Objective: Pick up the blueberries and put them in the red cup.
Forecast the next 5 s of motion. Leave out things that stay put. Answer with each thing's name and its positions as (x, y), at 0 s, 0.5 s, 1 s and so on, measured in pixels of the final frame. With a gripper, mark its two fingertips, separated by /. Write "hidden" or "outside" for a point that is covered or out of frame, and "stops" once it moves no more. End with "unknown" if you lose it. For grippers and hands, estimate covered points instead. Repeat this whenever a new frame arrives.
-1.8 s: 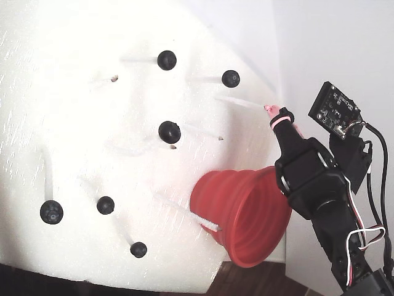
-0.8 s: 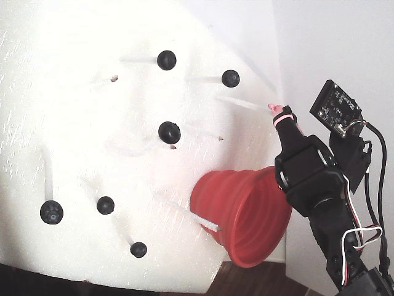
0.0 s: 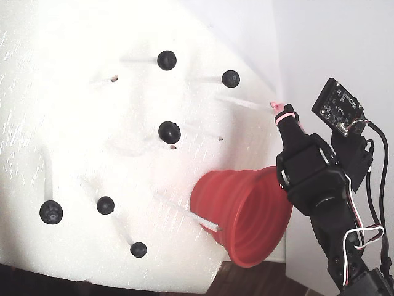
blueberry: (291, 118) (298, 127) (298, 149) (297, 172) (293, 199) (283, 221) hidden hidden hidden hidden hidden
black gripper with pink fingertips: (278, 106)/(288, 114) (285, 115)/(295, 124) (284, 139)/(294, 147) (283, 163)/(293, 171) (279, 191)/(289, 198) (270, 214)/(280, 220) (269, 215)/(280, 222) (269, 217)/(279, 223) (267, 213)/(279, 220) (263, 202)/(280, 210) (261, 188)/(283, 197)

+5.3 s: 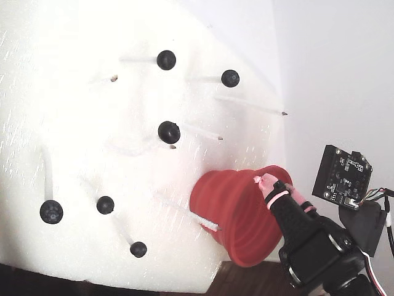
black gripper with pink fingertips: (263, 178)/(288, 186) (254, 161)/(279, 170) (246, 146)/(271, 155) (238, 128)/(263, 137) (228, 112)/(255, 120) (220, 98)/(247, 108) (218, 82)/(244, 95) (213, 76)/(240, 90) (214, 70)/(239, 87) (216, 68)/(239, 86) (220, 69)/(240, 86)

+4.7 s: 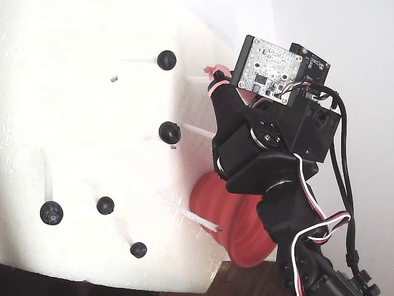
blueberry: (230, 78) (233, 80) (250, 98) (266, 117) (277, 140) (285, 168) (286, 194) hidden hidden hidden hidden
black gripper with pink fingertips: (217, 68)/(239, 86) (222, 69)/(241, 86) (237, 88)/(257, 102) (252, 106)/(273, 118) (263, 129)/(284, 139) (272, 156)/(290, 166) (274, 184)/(291, 192) (272, 201)/(289, 208) (270, 215)/(286, 222) (267, 229)/(283, 236) (263, 221)/(281, 229)

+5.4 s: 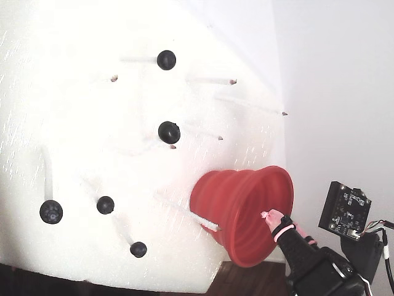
black gripper with pink fingertips: (272, 213)/(292, 223) (270, 216)/(292, 225) (255, 214)/(278, 220) (239, 211)/(264, 215) (203, 203)/(232, 206) (190, 183)/(222, 186) (181, 159)/(213, 166) (172, 140)/(204, 149) (158, 128)/(193, 138) (145, 126)/(182, 135) (153, 115)/(185, 126)

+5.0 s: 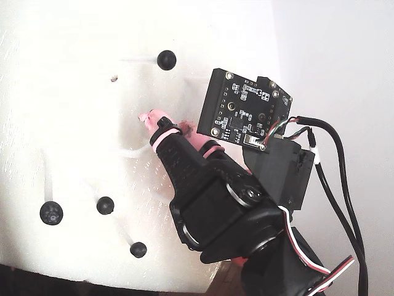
blueberry: (171, 133) (171, 133) (171, 133) (171, 133) (186, 127) (204, 142) (227, 162) (247, 183) (258, 203) (264, 217) hidden
black gripper with pink fingertips: (153, 115)/(185, 126) (149, 121)/(181, 130) (150, 122)/(180, 131) (150, 124)/(179, 132) (165, 119)/(194, 128) (184, 133)/(212, 142) (209, 153)/(233, 162) (230, 174)/(252, 182) (243, 194)/(262, 202) (251, 208)/(267, 216) (267, 221)/(281, 228)

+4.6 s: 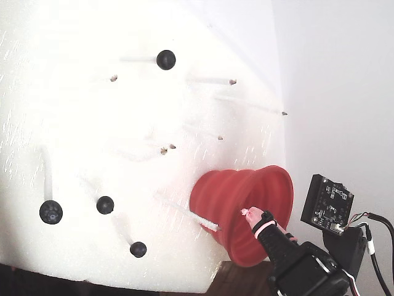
black gripper with pink fingertips: (252, 211)/(268, 219) (271, 223)/(284, 230) (282, 231)/(292, 238) (278, 229)/(291, 237) (269, 223)/(286, 233) (261, 226)/(282, 234) (246, 229)/(269, 234) (231, 226)/(257, 229) (210, 231)/(236, 233) (187, 248)/(213, 248) (168, 257)/(195, 258)

